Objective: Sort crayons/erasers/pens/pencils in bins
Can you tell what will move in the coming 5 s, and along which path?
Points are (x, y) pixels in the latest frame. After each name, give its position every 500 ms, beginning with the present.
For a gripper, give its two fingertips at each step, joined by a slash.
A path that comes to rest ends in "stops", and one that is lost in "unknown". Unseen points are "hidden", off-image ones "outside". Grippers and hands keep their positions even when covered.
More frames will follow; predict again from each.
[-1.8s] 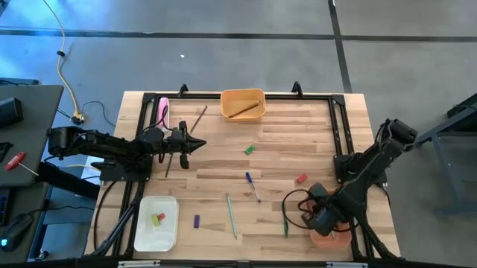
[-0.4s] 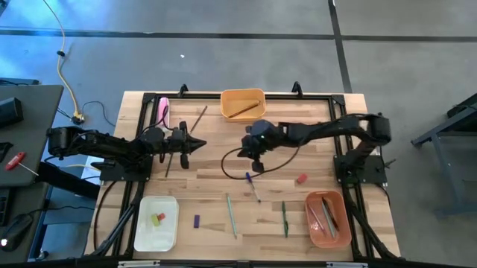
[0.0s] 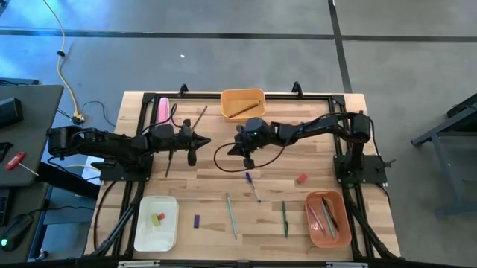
brown pencil: (198, 120) (198, 120) (198, 120) (200, 121) (202, 122) (197, 119) (196, 111) (218, 103) (241, 102) (244, 108) (244, 111)
robot's left gripper: (211, 140)/(211, 140) (209, 129)/(209, 130) (191, 131)/(193, 133) (190, 128)/(194, 131) (192, 132)/(193, 132) (186, 129)/(186, 130) (186, 119)/(187, 119) (208, 114)/(208, 114) (232, 109)/(233, 109) (234, 112)/(234, 112) (237, 111)/(237, 111)
robot's right gripper: (228, 155)/(228, 155) (242, 149)/(242, 149) (263, 144)/(263, 144) (267, 145)/(267, 145) stops

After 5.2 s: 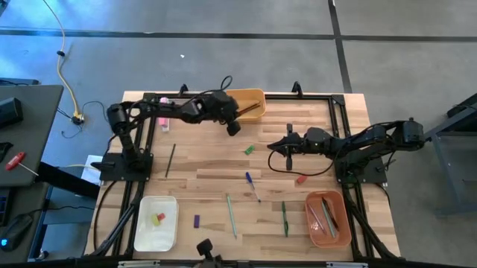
robot's left gripper: (241, 114)/(241, 114) (236, 133)/(236, 133) (224, 137)/(224, 137) (222, 139)/(222, 139) stops
robot's right gripper: (267, 146)/(267, 146) (268, 148)/(268, 148) (267, 153)/(267, 153) (284, 168)/(285, 167) (298, 183)/(298, 174) (293, 184)/(291, 175) (298, 186)/(295, 178) (300, 185)/(296, 177) (301, 183)/(298, 178) (297, 180)/(296, 177) (275, 167)/(275, 164)

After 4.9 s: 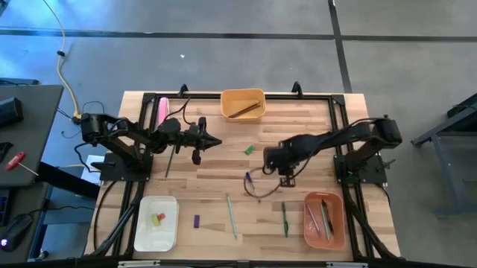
red eraser: hidden hidden hidden (243, 152) (244, 150) (238, 147) (209, 162) (168, 206) hidden hidden hidden
robot's left gripper: (222, 142)/(222, 142) (229, 151)/(228, 155) (241, 149)/(239, 158) (248, 152)/(246, 161) (247, 152)/(247, 154) (241, 149)/(241, 151) (210, 165)/(210, 167) (165, 209)/(166, 211) (153, 221)/(154, 223) (154, 233)/(154, 236) (153, 233)/(153, 238)
robot's right gripper: (281, 171)/(281, 168) (249, 153)/(250, 150) (244, 151)/(244, 148) (243, 151)/(244, 148) (244, 150)/(245, 144) (260, 143)/(261, 137) (269, 140)/(269, 140) stops

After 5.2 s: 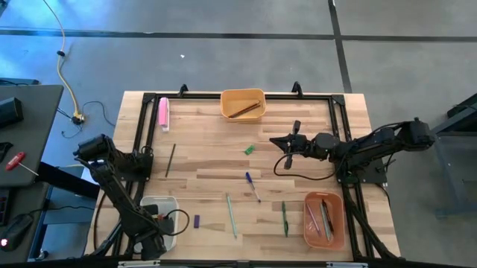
robot's left gripper: (153, 233)/(153, 239) (156, 227)/(156, 234) (174, 208)/(174, 209) (198, 193)/(198, 193) (214, 176)/(214, 176) (213, 168)/(213, 168) (209, 164)/(209, 164) (212, 162)/(212, 162) (211, 154)/(211, 154) (210, 159)/(210, 159) (208, 158)/(208, 158)
robot's right gripper: (269, 139)/(269, 139) (269, 139)/(269, 139) (269, 139)/(269, 139) (269, 139)/(269, 139) (269, 139)/(269, 139) (269, 139)/(269, 139) (269, 140)/(269, 140) (264, 143)/(264, 143) (260, 158)/(260, 158) (250, 180)/(253, 177) (252, 184)/(257, 179)

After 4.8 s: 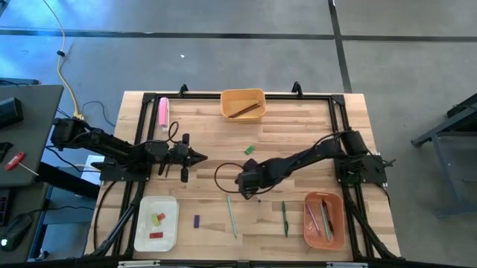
blue-capped pen: (253, 187) hidden hidden (264, 187) (270, 186) hidden hidden hidden hidden (315, 219) (315, 219)
robot's right gripper: (251, 183)/(256, 179) (252, 184)/(256, 180) (254, 185)/(257, 182) (261, 182)/(261, 182) (279, 189)/(280, 188) (316, 210)/(316, 210) (317, 217)/(318, 217) (314, 221)/(319, 219) (309, 202)/(309, 202) (308, 201)/(308, 201) (276, 188)/(276, 188)

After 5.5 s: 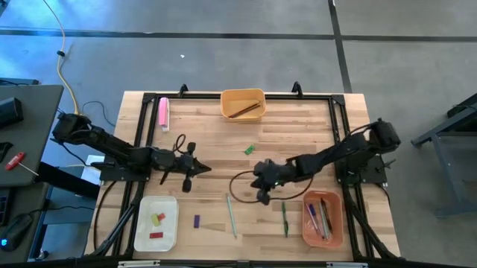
light teal pencil: (232, 216) (232, 216) (232, 216) (232, 215) (231, 207) (232, 191) (234, 166) (234, 154) stops
robot's left gripper: (212, 170)/(212, 170) (212, 169)/(212, 169) (212, 169)/(212, 169) (211, 166)/(211, 166) (208, 163)/(208, 163) (209, 155)/(209, 155) (208, 144)/(208, 146) (218, 147)/(217, 152) (231, 145)/(230, 153) stops
robot's right gripper: (251, 185)/(251, 185) (235, 204)/(236, 204) (229, 216)/(234, 210) (235, 211)/(236, 210) (239, 199)/(239, 199) (235, 184)/(235, 184) (239, 164)/(239, 164) (236, 154)/(236, 154) stops

